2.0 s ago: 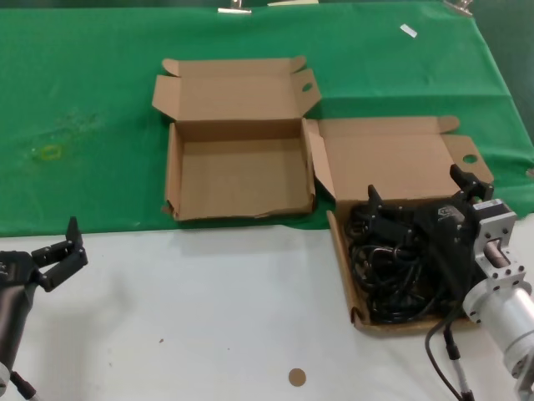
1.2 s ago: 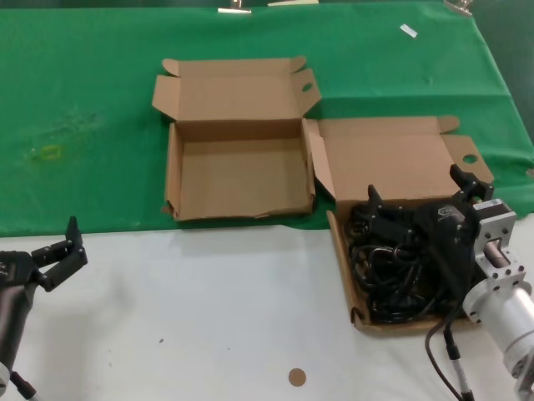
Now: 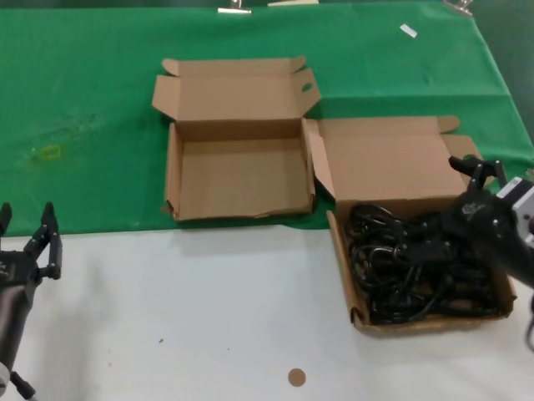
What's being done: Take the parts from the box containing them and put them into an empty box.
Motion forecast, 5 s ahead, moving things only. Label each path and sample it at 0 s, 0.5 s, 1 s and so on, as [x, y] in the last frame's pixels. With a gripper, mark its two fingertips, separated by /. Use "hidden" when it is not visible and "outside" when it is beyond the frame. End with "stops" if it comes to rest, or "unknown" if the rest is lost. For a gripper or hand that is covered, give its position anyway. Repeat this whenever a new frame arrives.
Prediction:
bundled black power cord: [410, 256] [410, 256] [410, 256] [408, 255] [411, 261] [411, 254] [409, 230] [366, 194] [312, 157] [259, 120] [247, 127]
robot's left gripper: [10, 211]/[53, 209] [24, 208]/[40, 207] [29, 208]/[35, 207] stops
robot's right gripper: [390, 220]/[452, 163] [439, 265]/[463, 186] [438, 282]/[441, 203] [427, 273]/[427, 208] [422, 274]/[421, 240] [418, 264]/[417, 248] [417, 237]/[416, 228] [383, 178]/[383, 169] [309, 141]/[309, 133] [255, 119]/[255, 111] [256, 120]/[256, 112]

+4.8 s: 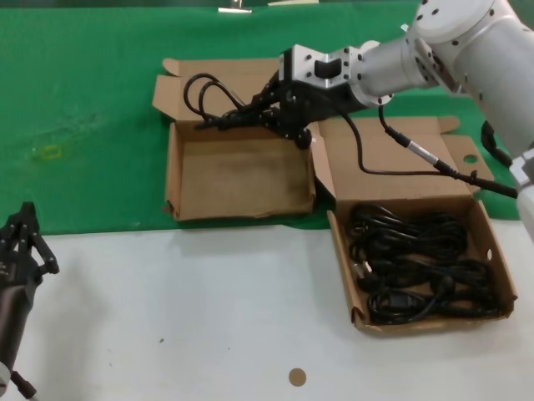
bundled black power cord: [248, 113] [246, 148] [242, 157] stops
robot's left gripper: [29, 207]/[35, 207] [29, 207]/[35, 207] [29, 207]/[35, 207] [27, 208]/[38, 207] [16, 210]/[47, 208] outside/[62, 211] outside/[73, 216] outside/[76, 218] stops
robot's right gripper: [251, 118]/[251, 110] [259, 121]/[260, 109] [260, 125]/[260, 96] [255, 141]/[260, 84] [245, 160]/[269, 93] [256, 169]/[300, 109] [289, 176]/[349, 130] [341, 185]/[413, 155] [374, 190]/[453, 170] stops

